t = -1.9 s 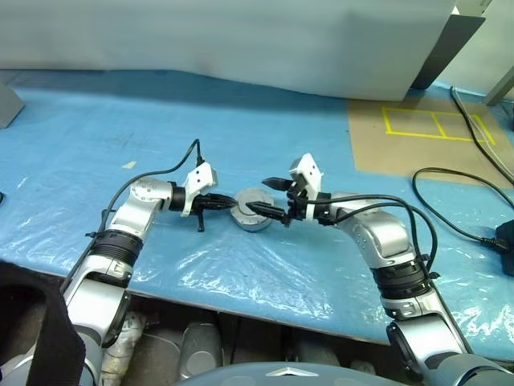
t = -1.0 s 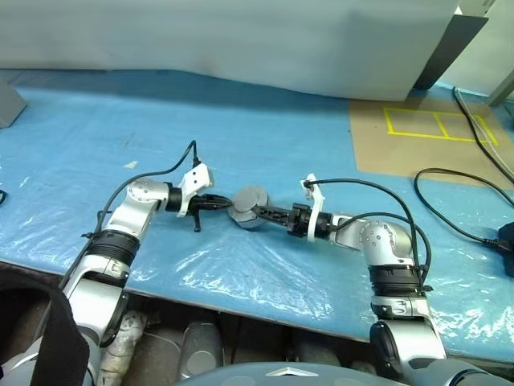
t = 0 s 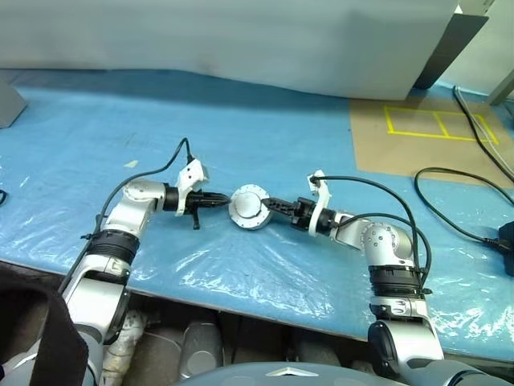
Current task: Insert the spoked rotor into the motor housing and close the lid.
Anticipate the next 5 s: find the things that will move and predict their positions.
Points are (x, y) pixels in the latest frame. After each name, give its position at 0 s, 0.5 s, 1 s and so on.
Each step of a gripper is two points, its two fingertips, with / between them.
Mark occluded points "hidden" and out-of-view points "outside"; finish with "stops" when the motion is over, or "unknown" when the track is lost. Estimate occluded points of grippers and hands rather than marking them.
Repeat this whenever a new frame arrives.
round silver motor housing with lid: (251, 207) (253, 203) (250, 178) (248, 164) (246, 166) (245, 166) (245, 168) (245, 169) stops
left gripper: (231, 200)/(229, 198) (208, 167)/(203, 170) (201, 145)/(198, 153) (214, 169)/(210, 180) (235, 164)/(228, 177) (249, 160)/(240, 174) (257, 156)/(248, 171) (256, 155)/(248, 169) (254, 154)/(246, 168) (251, 153)/(244, 166) (247, 155)/(241, 167)
right gripper: (261, 200)/(264, 207) (267, 193)/(268, 203) (267, 169)/(268, 180) (267, 156)/(268, 168) (264, 156)/(266, 168) (262, 156)/(264, 168) (262, 157)/(264, 169) stops

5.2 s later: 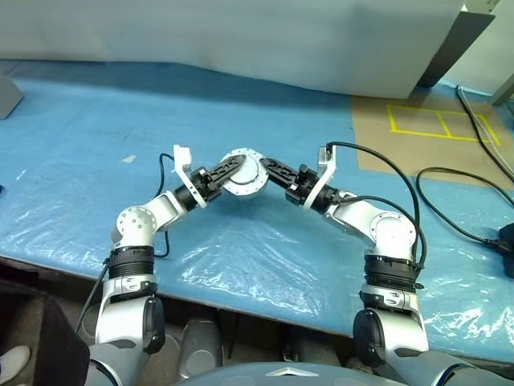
round silver motor housing with lid: (244, 173) (248, 177) (259, 184) (250, 185) (208, 184) (205, 163) (207, 163) (207, 163) (193, 159) (174, 152) (165, 150)
left gripper: (246, 156)/(240, 167) (246, 162)/(241, 171) (252, 170)/(247, 178) (245, 164)/(239, 173) (200, 130)/(197, 143) (176, 134)/(173, 145) (196, 130)/(192, 138) (254, 137)/(245, 137) (248, 158)/(237, 150) (222, 162)/(208, 155) (220, 165)/(206, 158)
right gripper: (259, 159)/(263, 172) (261, 157)/(265, 171) (264, 153)/(268, 166) (260, 152)/(265, 165) (258, 150)/(263, 164) (257, 150)/(262, 163) (259, 150)/(264, 162) (262, 156)/(267, 165) (260, 165)/(264, 172) (264, 165)/(268, 170) (270, 170)/(277, 170)

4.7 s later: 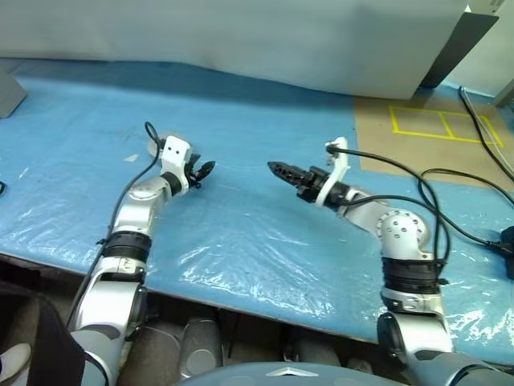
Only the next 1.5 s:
left gripper: (215, 162)/(200, 155) (223, 168)/(210, 160) (231, 174)/(220, 164) (236, 178)/(226, 167)
right gripper: (267, 163)/(271, 167) (272, 174)/(280, 173) (276, 185)/(289, 178) (279, 191)/(295, 181)

